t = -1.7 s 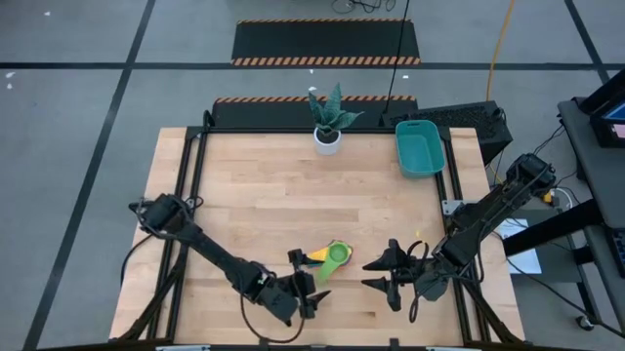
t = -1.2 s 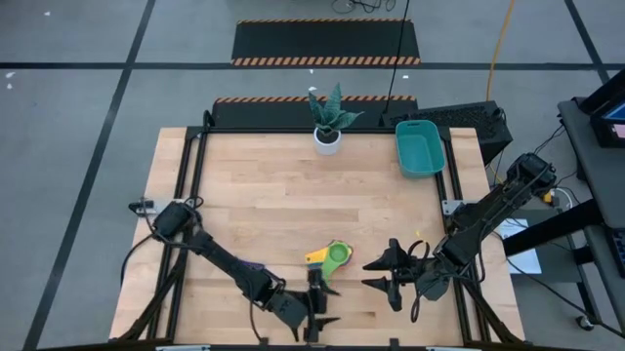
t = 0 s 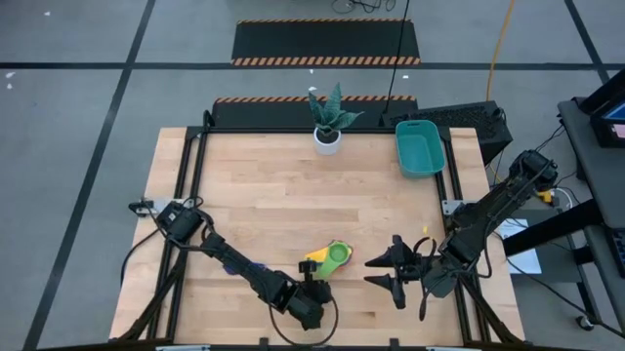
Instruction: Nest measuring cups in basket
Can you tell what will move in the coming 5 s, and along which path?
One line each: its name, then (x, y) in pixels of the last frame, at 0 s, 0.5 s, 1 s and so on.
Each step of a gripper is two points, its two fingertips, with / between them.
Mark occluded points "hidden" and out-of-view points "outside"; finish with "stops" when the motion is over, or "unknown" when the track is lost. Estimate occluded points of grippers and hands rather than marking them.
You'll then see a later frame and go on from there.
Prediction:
robot's left gripper: (326, 290)/(326, 291) (320, 281)/(320, 281) (321, 281)/(321, 283) (318, 268)/(319, 269) (315, 269)/(315, 270) (300, 285)/(300, 286) (273, 268)/(274, 271) (264, 262)/(274, 274) (261, 267)/(270, 277) (261, 269)/(270, 278) (256, 264)/(266, 271)
robot's right gripper: (364, 277)/(365, 265) (364, 277)/(365, 265) (364, 277)/(365, 265) (364, 277)/(365, 265) (364, 277)/(365, 265) (364, 277)/(365, 265) (364, 277)/(365, 264) (362, 274)/(364, 262) (363, 283)/(365, 271) (364, 281)/(366, 267) (371, 288)/(372, 274)

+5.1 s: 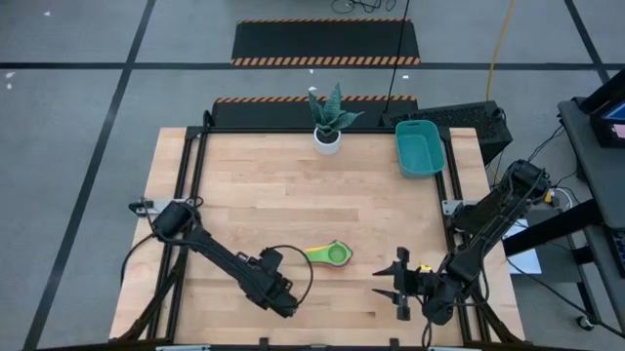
blue measuring cup: hidden hidden hidden hidden hidden (273, 268) (312, 273) (355, 305) (367, 316) (368, 318) (364, 311)
robot's left gripper: (256, 264)/(267, 271) (256, 265)/(267, 271) (256, 267)/(257, 267) (254, 269)/(255, 269) (258, 275)/(258, 275) (282, 276)/(282, 276) (312, 291)/(312, 291) (347, 332)/(347, 332) (355, 337)/(355, 337) (353, 335)/(353, 338) (348, 318)/(350, 333)
robot's right gripper: (372, 289)/(373, 275) (374, 292)/(373, 278) (376, 293)/(376, 279) (376, 293)/(376, 279) (376, 293)/(376, 279) (377, 294)/(376, 280) (377, 294)/(376, 280) (368, 310)/(365, 292) (369, 314)/(365, 299) (369, 312)/(369, 312) (368, 310)/(368, 310)

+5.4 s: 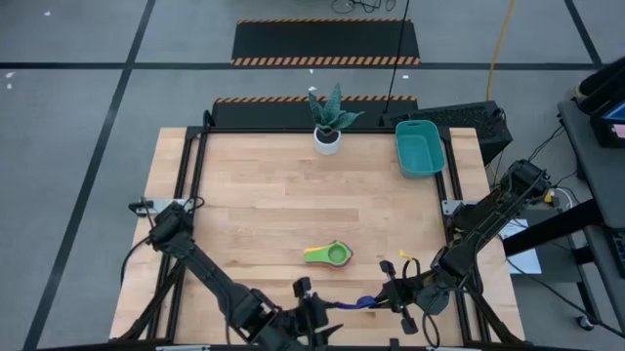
blue measuring cup: (357, 304) (359, 306) (362, 307) (359, 304) (353, 296) (346, 266) (348, 261) (330, 253) stops
robot's left gripper: (339, 306)/(344, 325) (339, 293)/(344, 308) (342, 297)/(347, 314) (350, 315)/(351, 320) (343, 311)/(344, 312) (335, 279)/(335, 280) (337, 270)/(338, 271) (318, 259)/(318, 259) (315, 258)/(315, 259) (319, 259)/(319, 260) (320, 259)/(321, 262)
robot's right gripper: (368, 307)/(368, 307) (372, 311)/(372, 311) (373, 312)/(373, 312) (373, 312)/(373, 312) (372, 301)/(370, 295) (384, 279)/(384, 270) (387, 278)/(385, 269) (389, 276)/(387, 266) (387, 271)/(385, 261) stops

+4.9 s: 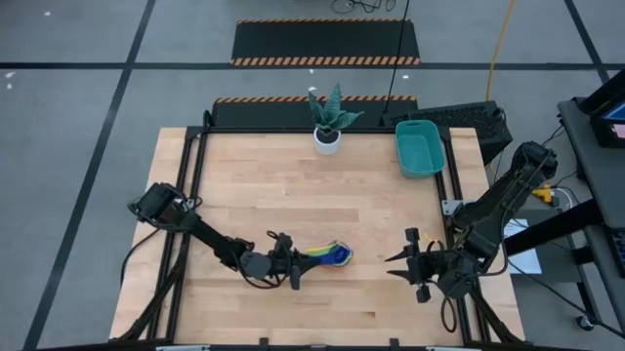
green measuring cup: (329, 254) (329, 254) (329, 254) (329, 254) (329, 253) (330, 251) (335, 251) (339, 256) stops
robot's left gripper: (320, 260)/(321, 261) (317, 248)/(322, 259) (321, 251)/(328, 272) (319, 244)/(329, 269) (318, 242)/(325, 266) (316, 251)/(319, 261) (324, 249)/(328, 259) (325, 259)/(330, 272) (321, 273)/(325, 287) (324, 267)/(331, 280) (322, 262)/(330, 274)
robot's right gripper: (387, 271)/(385, 261) (387, 271)/(385, 261) (387, 271)/(386, 261) (387, 272)/(386, 262) (388, 274)/(386, 265) (388, 275)/(386, 265) (386, 273)/(385, 264) (386, 274)/(386, 264) (386, 274)/(386, 264) (386, 274)/(385, 265) (391, 284)/(390, 274)

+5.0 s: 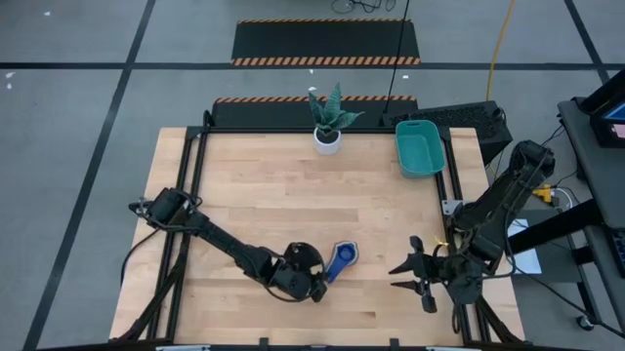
green measuring cup: (341, 259) (341, 259) (341, 259) (344, 261) (348, 263) (357, 264) stops
blue measuring cup: (341, 260) (341, 260) (341, 260) (344, 262) (348, 264) (358, 266) stops
yellow measuring cup: (341, 259) (341, 259) (341, 259) (344, 260) (348, 262) (356, 264) stops
gray measuring cup: (342, 258) (342, 258) (342, 258) (345, 259) (349, 261) (356, 263) stops
red measuring cup: (342, 259) (342, 259) (342, 259) (345, 260) (349, 262) (356, 264) stops
robot's left gripper: (322, 262)/(330, 274) (324, 264)/(332, 274) (312, 252)/(322, 261) (320, 265)/(324, 268) (338, 273)/(341, 276) (345, 280)/(347, 283) (334, 287)/(336, 291) (311, 243)/(313, 248) (283, 180)/(286, 184) (287, 197)/(289, 201) (287, 205)/(289, 209)
robot's right gripper: (391, 284)/(390, 274) (396, 292)/(395, 282) (396, 294)/(394, 284) (396, 294)/(394, 285) (396, 295)/(394, 286) (397, 297)/(395, 287) (392, 299)/(392, 290) (386, 269)/(387, 259) (386, 222)/(392, 207) (393, 229)/(394, 217) (388, 263)/(396, 253)

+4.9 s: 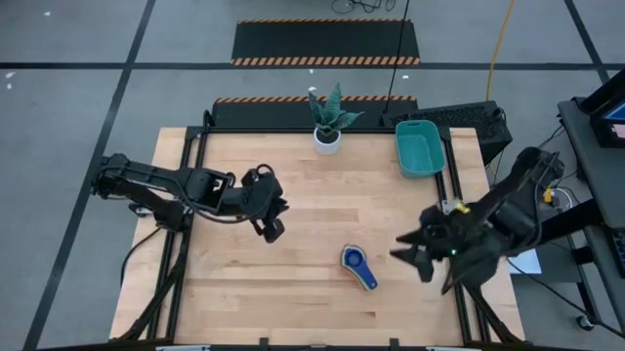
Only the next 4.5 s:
robot's left gripper: (287, 202)/(289, 206) (284, 218)/(285, 223) (278, 239)/(279, 244) (277, 245)/(278, 249) stops
robot's right gripper: (390, 252)/(396, 240) (390, 289)/(403, 283) (374, 295)/(386, 283) (368, 284)/(387, 266) (355, 285)/(375, 270) (351, 286)/(368, 271) (351, 286)/(364, 273) (357, 289)/(364, 281) stops

